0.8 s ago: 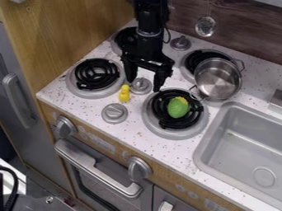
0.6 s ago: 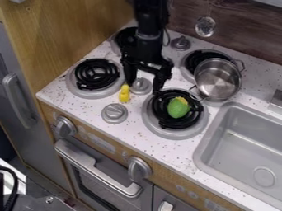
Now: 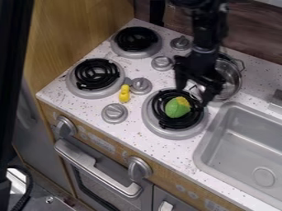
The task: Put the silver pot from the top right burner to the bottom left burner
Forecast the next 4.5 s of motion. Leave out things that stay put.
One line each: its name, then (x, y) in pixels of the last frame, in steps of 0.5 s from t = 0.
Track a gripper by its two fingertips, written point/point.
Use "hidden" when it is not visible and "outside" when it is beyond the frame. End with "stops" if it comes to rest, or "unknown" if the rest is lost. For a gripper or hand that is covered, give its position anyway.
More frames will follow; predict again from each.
silver pot: (217, 81) (217, 81) (217, 81) (217, 81) (212, 78) (191, 66) (136, 53) (109, 52) (101, 59) (93, 66)
black robot gripper: (180, 91)/(203, 106) (208, 90)/(233, 104) (210, 93)/(234, 106) (214, 95)/(234, 108) (223, 95)/(229, 101) (206, 76)/(211, 79) (149, 61)/(154, 64) (124, 57)/(131, 61) (118, 59)/(130, 64) (113, 61)/(128, 68)

